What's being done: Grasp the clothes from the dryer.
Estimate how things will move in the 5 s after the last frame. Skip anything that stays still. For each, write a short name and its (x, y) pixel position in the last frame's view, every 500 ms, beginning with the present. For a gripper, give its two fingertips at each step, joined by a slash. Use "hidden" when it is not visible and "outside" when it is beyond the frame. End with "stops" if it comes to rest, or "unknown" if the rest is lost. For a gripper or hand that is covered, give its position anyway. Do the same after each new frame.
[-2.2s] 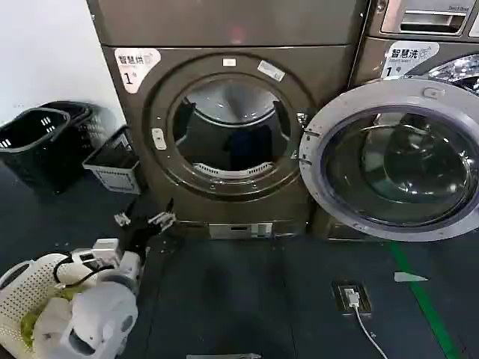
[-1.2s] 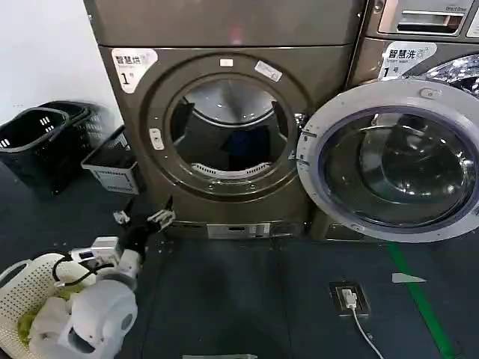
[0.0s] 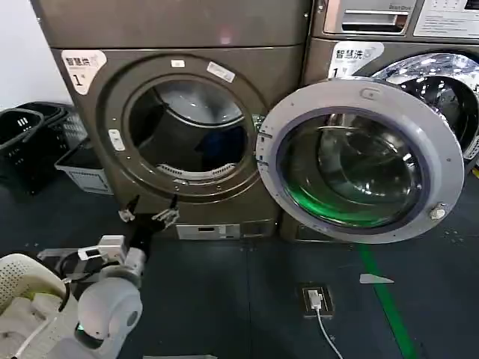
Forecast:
dark blue clothes: (222, 149) (225, 149) (223, 153) (223, 159) (222, 166) (221, 175) (220, 184) (218, 195) (216, 206) (213, 217) (213, 222)
gripper: (138, 195)/(176, 194) (142, 193)/(180, 193) (143, 191)/(181, 191) (146, 190)/(184, 190) (147, 189)/(185, 190) (148, 189)/(187, 190) (149, 188)/(188, 190) (150, 188)/(188, 190) (150, 188)/(189, 190) (153, 188)/(192, 190) (163, 180)/(199, 183)

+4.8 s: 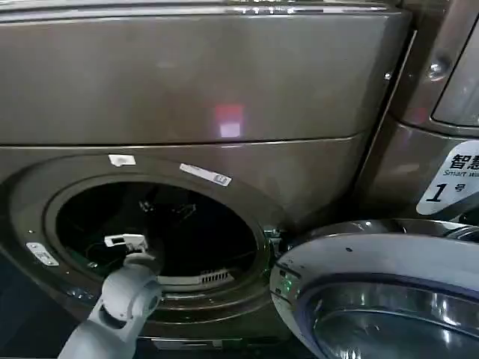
gripper: (157, 186)/(195, 189) (171, 171)/(205, 174) (186, 162)/(218, 167) (197, 162)/(225, 168) (202, 173)/(229, 179) (207, 190)/(230, 204) (202, 207)/(219, 224) (194, 218)/(205, 234) (196, 222)/(202, 233) (199, 225)/(203, 230) (212, 216)/(215, 221)

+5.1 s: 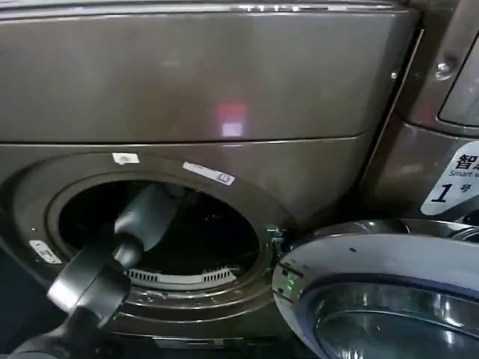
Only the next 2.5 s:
gripper: (215, 214)/(218, 218) (214, 193)/(217, 196) (208, 182)/(211, 185) (205, 181)/(208, 184) stops

